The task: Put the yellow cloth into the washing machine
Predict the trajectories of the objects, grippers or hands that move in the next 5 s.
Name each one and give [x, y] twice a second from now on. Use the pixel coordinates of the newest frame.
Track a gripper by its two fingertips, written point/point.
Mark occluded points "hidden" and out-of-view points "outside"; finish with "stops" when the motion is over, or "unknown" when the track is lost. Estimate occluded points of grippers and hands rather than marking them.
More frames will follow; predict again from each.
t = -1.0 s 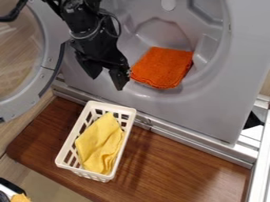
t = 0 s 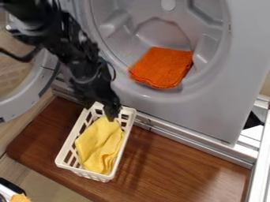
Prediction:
yellow cloth: [100, 144] [100, 145] [100, 146] [100, 147] [100, 140] [115, 98] [135, 70] [149, 62] [154, 64] [152, 65] [151, 65]
black robot gripper: [87, 108]/[111, 121] [90, 121]/[113, 133] [92, 127]/[109, 135] [97, 128]/[106, 133] [99, 120]/[103, 123] [105, 79]/[110, 81] [124, 51]/[129, 53] [143, 40]/[147, 43] [154, 46]/[158, 49] [146, 40]/[160, 46] [134, 37]/[154, 47]

